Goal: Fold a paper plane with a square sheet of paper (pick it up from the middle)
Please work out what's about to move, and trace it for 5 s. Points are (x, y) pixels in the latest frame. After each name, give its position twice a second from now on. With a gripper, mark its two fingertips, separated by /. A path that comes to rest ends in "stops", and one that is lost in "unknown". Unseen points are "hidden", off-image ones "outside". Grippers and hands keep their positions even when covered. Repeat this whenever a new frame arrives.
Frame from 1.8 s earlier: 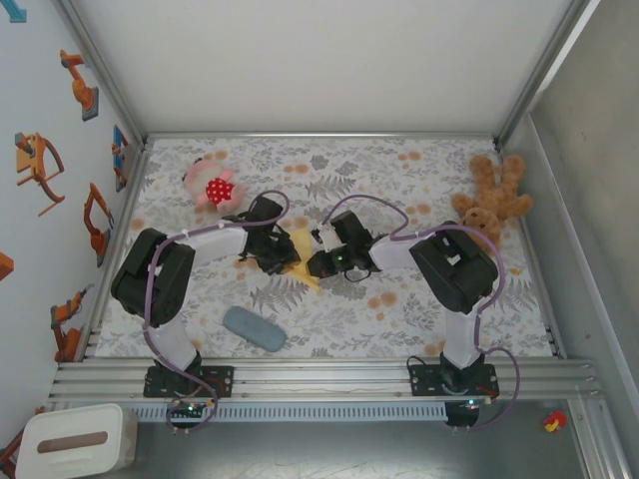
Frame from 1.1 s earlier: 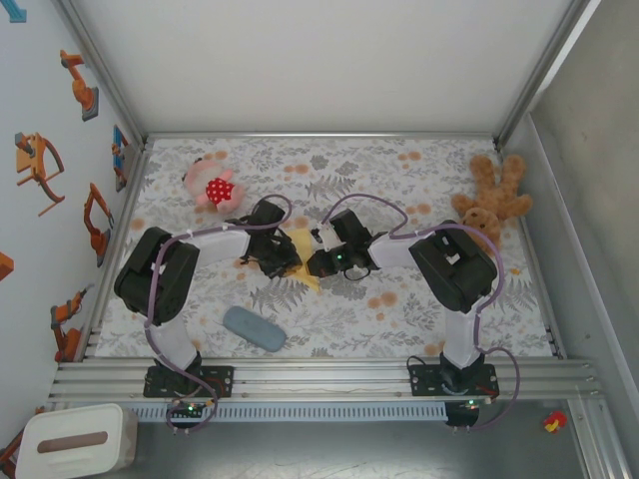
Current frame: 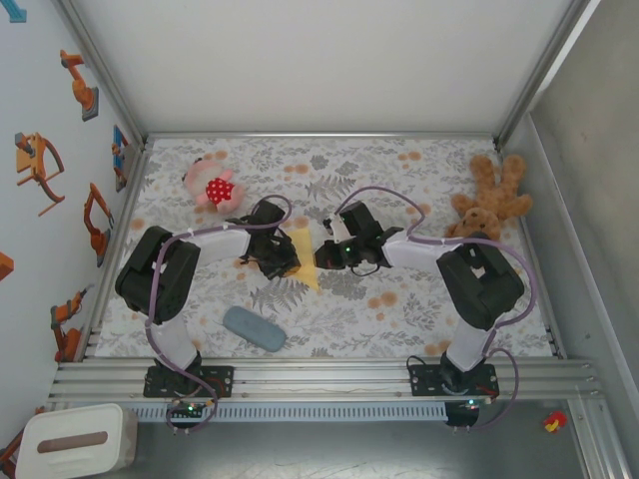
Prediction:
robot's left gripper: (295, 271)/(297, 269) (296, 270)/(296, 270) (296, 270)/(296, 270) (296, 270)/(297, 270) (296, 270)/(297, 269) (296, 270)/(297, 269) (296, 269)/(297, 269) (306, 263)/(307, 262) (308, 271)/(308, 271) (305, 274)/(305, 274) (289, 267)/(289, 267)
robot's right gripper: (314, 263)/(314, 263) (305, 284)/(305, 284) (307, 283)/(307, 283) (308, 285)/(308, 285) (315, 290)/(315, 290) (310, 273)/(310, 273) (311, 283)/(311, 283) stops

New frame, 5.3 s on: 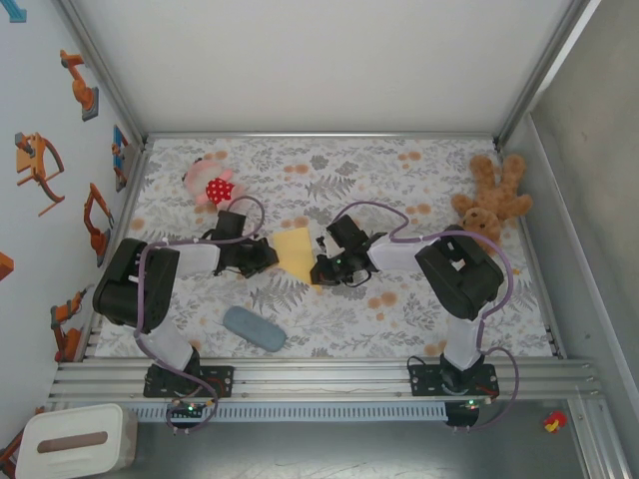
robot's left gripper: (277, 261)/(277, 261) (261, 248)/(268, 242) (274, 264)/(281, 255) (279, 259)/(286, 251) (280, 260)/(288, 253) (282, 259)/(287, 254) (287, 259)/(291, 254) (291, 255)/(292, 253) (294, 247)/(294, 247) stops
robot's right gripper: (313, 282)/(313, 282) (303, 267)/(306, 267) (304, 266)/(307, 267) (306, 267)/(309, 268) (306, 267)/(310, 268) (306, 267)/(310, 268) (307, 267)/(310, 268) (309, 264)/(313, 265) (319, 250)/(328, 249) (304, 268)/(312, 263) (308, 267)/(316, 262)

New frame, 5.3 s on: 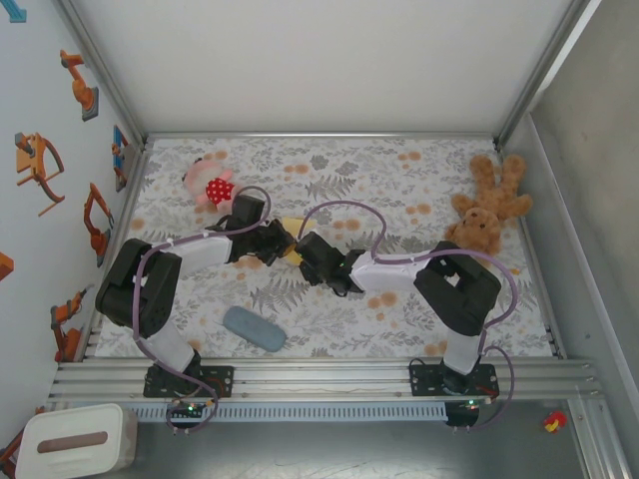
yellow folded paper: (302, 244) (301, 245) (297, 251) (296, 250) (295, 253) (295, 254) (294, 255) stops
robot's left gripper: (295, 245)/(295, 245) (289, 249)/(294, 243) (268, 246)/(275, 236) (277, 255)/(285, 245) (285, 258)/(294, 247) (287, 256)/(298, 245) (285, 261)/(295, 251) stops
robot's right gripper: (308, 265)/(316, 260) (311, 263)/(313, 262) (311, 270)/(311, 270) (307, 263)/(307, 263) (305, 265)/(305, 265) (304, 265)/(304, 265) (305, 267)/(305, 267) (305, 268)/(308, 269) (303, 263)/(306, 263) (301, 265)/(303, 265) (302, 267)/(302, 267)

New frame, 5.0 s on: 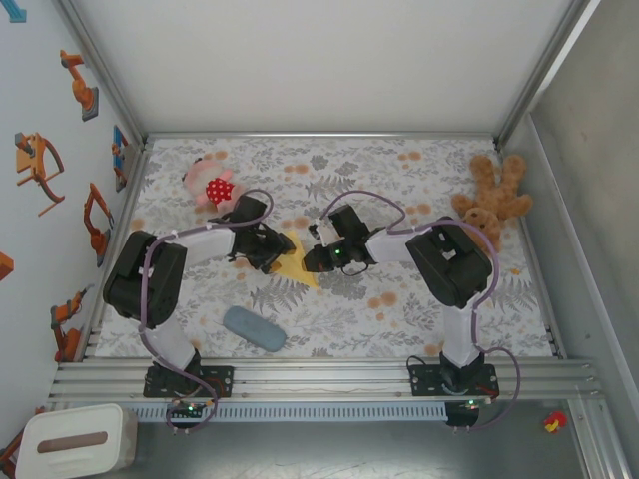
robot's left gripper: (281, 264)/(293, 253) (284, 254)/(292, 247) (295, 249)/(298, 246) (293, 250)/(295, 248) (293, 251)/(295, 249) (293, 251)/(295, 249) (293, 252)/(295, 250) (292, 251)/(294, 249) (298, 255)/(301, 253) stops
robot's right gripper: (302, 267)/(302, 267) (301, 272)/(301, 272) (301, 273)/(301, 273) (301, 272)/(303, 272) (305, 278)/(307, 278) (308, 281)/(310, 282) (310, 284)/(312, 284) stops

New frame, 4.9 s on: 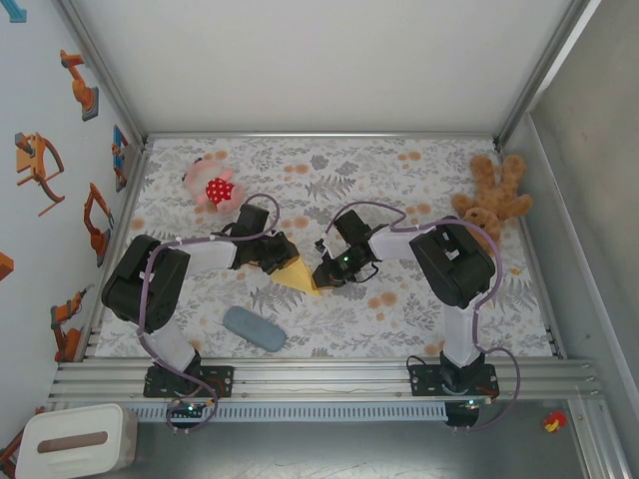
robot's right gripper: (313, 287)/(314, 287) (313, 287)/(314, 287) (313, 287)/(314, 287) (305, 274)/(308, 274) (300, 270)/(304, 270) (301, 271)/(303, 271) (300, 271)/(303, 272) (302, 274)/(303, 274) (302, 274)/(303, 274) (302, 274)/(303, 274) (304, 268)/(308, 268)

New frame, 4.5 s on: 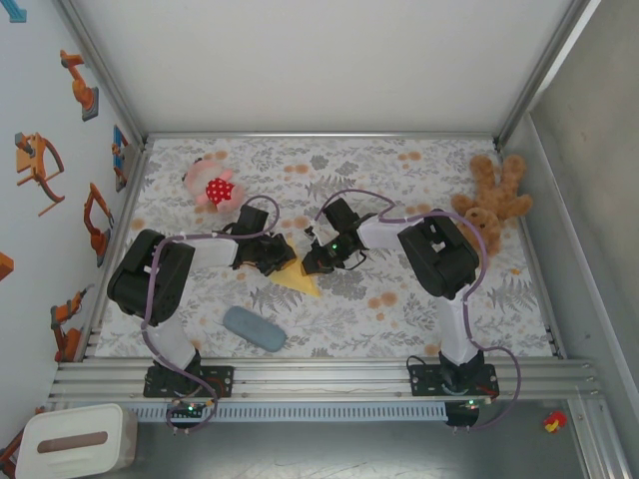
robot's right gripper: (302, 274)/(303, 274) (305, 268)/(309, 268) (300, 276)/(302, 276) (305, 282)/(307, 282) (307, 283)/(308, 283) (307, 289)/(309, 289) (309, 289)/(311, 289) (312, 291)/(314, 291) (324, 290)/(325, 290) (306, 276)/(307, 276) (310, 279)/(310, 279)

